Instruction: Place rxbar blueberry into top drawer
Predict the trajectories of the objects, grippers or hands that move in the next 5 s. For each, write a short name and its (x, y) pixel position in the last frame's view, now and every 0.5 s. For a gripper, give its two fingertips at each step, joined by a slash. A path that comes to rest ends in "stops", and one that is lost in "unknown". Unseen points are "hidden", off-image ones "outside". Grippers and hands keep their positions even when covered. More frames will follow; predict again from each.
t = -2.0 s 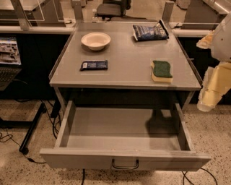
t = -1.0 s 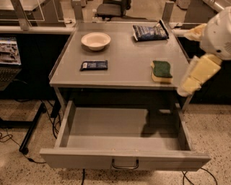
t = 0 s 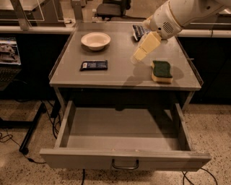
robot gripper: (134, 61)/(143, 23) (132, 63)/(141, 26) (128, 67)/(135, 35) (117, 70)/(127, 39) (111, 71)/(121, 40) (106, 72)/(116, 41) (101, 70)/(110, 42) (97, 72)/(106, 44) (95, 75)/(105, 50) (95, 82)/(105, 56) (94, 82)/(105, 57)

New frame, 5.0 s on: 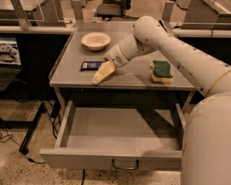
dark blue rxbar blueberry bar: (94, 65) (94, 65) (94, 65) (94, 65) (93, 65) (93, 65) (93, 67) (100, 70) (107, 77) (112, 86) (118, 96)
robot gripper: (94, 82)/(105, 57) (94, 81)/(105, 57) (94, 79)/(105, 56) (93, 77)/(103, 57) (95, 73)/(102, 58) (97, 69)/(100, 59) (98, 70)/(100, 60) (105, 73)/(108, 63) (111, 81)/(114, 71) (117, 92)/(121, 81) (122, 102)/(127, 91)

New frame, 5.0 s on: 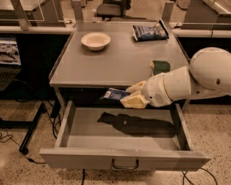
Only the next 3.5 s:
dark blue rxbar blueberry bar: (118, 96) (119, 101) (121, 107) (121, 107) (122, 109) (123, 115) (123, 117) (123, 117)
robot gripper: (122, 102)/(127, 91) (123, 108)/(128, 96) (124, 113)/(129, 102) (122, 113)/(128, 103) (123, 116)/(130, 106) (125, 121)/(132, 112) (125, 124)/(132, 115) (125, 124)/(132, 115)

